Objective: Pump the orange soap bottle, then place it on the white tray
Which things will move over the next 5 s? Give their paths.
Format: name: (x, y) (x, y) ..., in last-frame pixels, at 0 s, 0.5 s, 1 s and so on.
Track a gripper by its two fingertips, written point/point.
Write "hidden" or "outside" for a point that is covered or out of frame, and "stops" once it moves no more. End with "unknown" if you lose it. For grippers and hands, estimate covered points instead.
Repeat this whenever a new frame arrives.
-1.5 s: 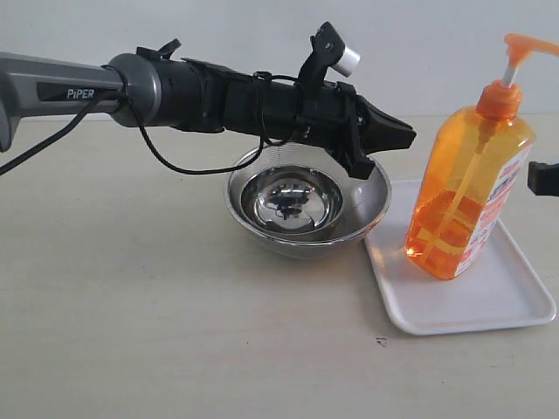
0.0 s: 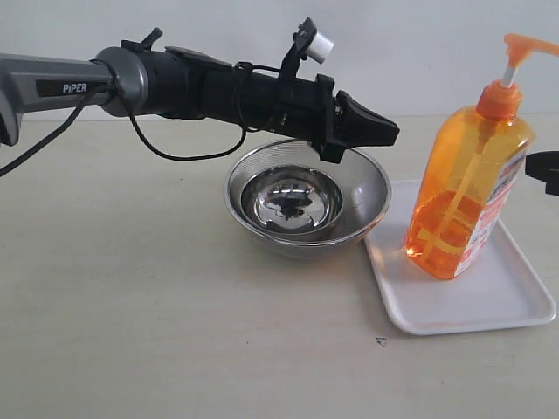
orange soap pump bottle: (472, 183) (473, 184) (475, 184) (476, 185) (478, 186) stops
robot's left gripper: (397, 135)/(398, 137) (413, 140)/(415, 142) (427, 141)/(428, 143) (443, 168)/(444, 170) (451, 175)/(452, 177) (461, 181)/(462, 183) (454, 177)/(455, 179) (447, 170)/(448, 172) (447, 164)/(448, 165) (407, 55)/(420, 65) (447, 66)/(480, 87)
robot's right gripper: (522, 166)/(522, 166) (520, 169)/(520, 169) (520, 165)/(520, 165) (517, 154)/(517, 154) (519, 155)/(519, 155) (520, 155)/(520, 155) (521, 159)/(521, 159) (519, 164)/(519, 164) (519, 168)/(519, 168) (542, 159)/(542, 159) (557, 131)/(557, 131)

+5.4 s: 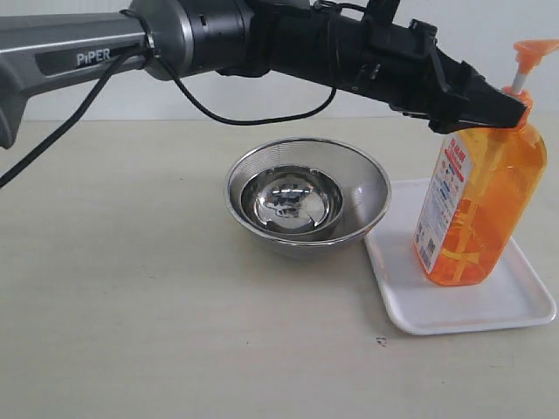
robot's left gripper: (484, 90)/(522, 117) (484, 98)/(525, 125) (497, 101)/(530, 123) (499, 101)/(524, 117) stops
robot's right gripper: outside outside outside outside (542, 25)/(542, 25) outside outside (543, 65)/(543, 65) outside (552, 13)/(552, 13) (551, 13)/(551, 13)

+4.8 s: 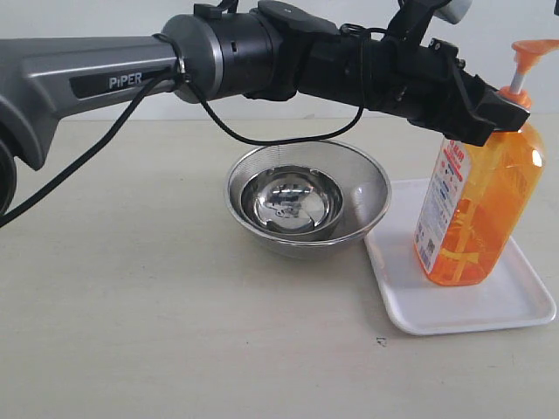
robot's right gripper: (551, 13)/(551, 13) (551, 13)/(551, 13) (549, 18)/(549, 18) (544, 26)/(544, 26) (540, 35)/(540, 35) (536, 36)/(536, 36) (542, 41)/(542, 41) (550, 51)/(550, 51) (548, 53)/(548, 53) (542, 55)/(542, 55) outside

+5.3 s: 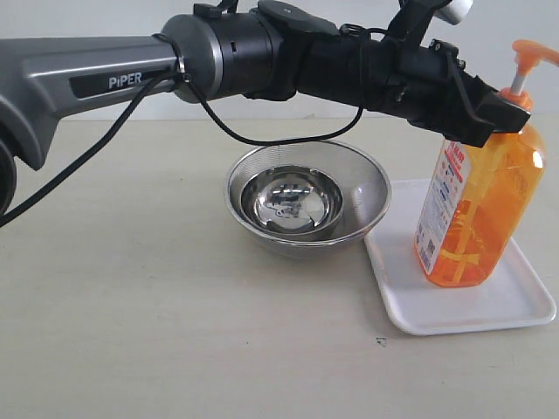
robot's left gripper: (501, 106)/(524, 123) (502, 106)/(525, 124) (502, 107)/(525, 124) (502, 107)/(525, 124) (501, 106)/(529, 127) (497, 104)/(538, 133) (495, 102)/(542, 137) (491, 102)/(547, 149) (494, 78)/(536, 146) (438, 59)/(476, 106) (358, 27)/(379, 53)
robot's right gripper: outside (554, 63)/(554, 63) (549, 63)/(549, 63) outside outside outside outside outside outside outside outside

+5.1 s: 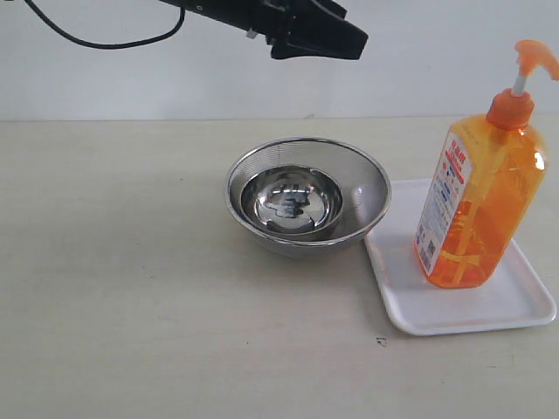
robot's left gripper: (347, 22)/(368, 46) (330, 20)/(352, 37) (336, 23)/(345, 32) (334, 6)/(335, 7) outside outside outside outside stops

